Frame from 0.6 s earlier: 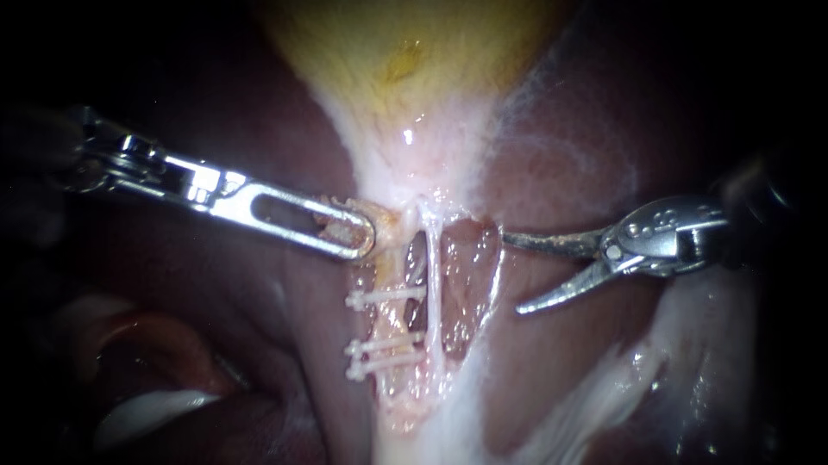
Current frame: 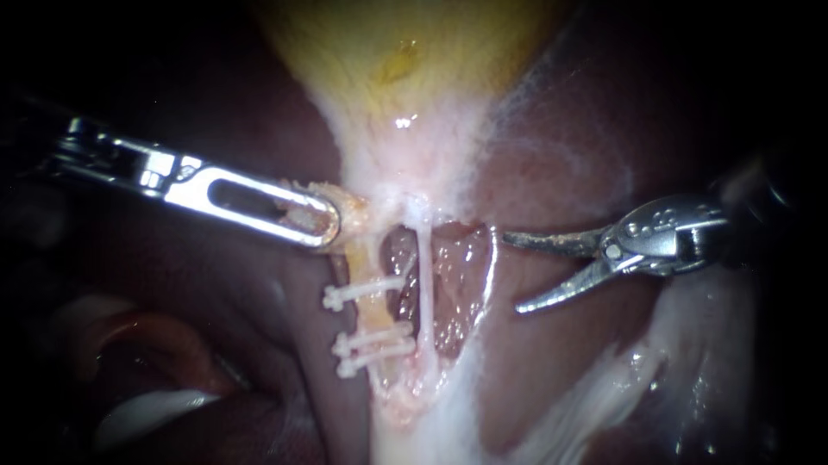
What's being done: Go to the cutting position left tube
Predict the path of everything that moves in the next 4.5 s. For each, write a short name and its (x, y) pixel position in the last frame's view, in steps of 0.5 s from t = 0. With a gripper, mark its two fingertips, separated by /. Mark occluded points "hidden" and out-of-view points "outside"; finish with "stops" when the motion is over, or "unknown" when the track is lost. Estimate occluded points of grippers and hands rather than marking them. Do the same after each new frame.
right gripper: (502, 238)/(516, 309) (465, 254)/(477, 324) (428, 270)/(438, 339) (386, 284)/(395, 351) (365, 288)/(368, 354) (371, 290)/(364, 351) (375, 295)/(358, 353) (357, 301)/(331, 357) (344, 297)/(302, 343) (342, 296)/(298, 340)

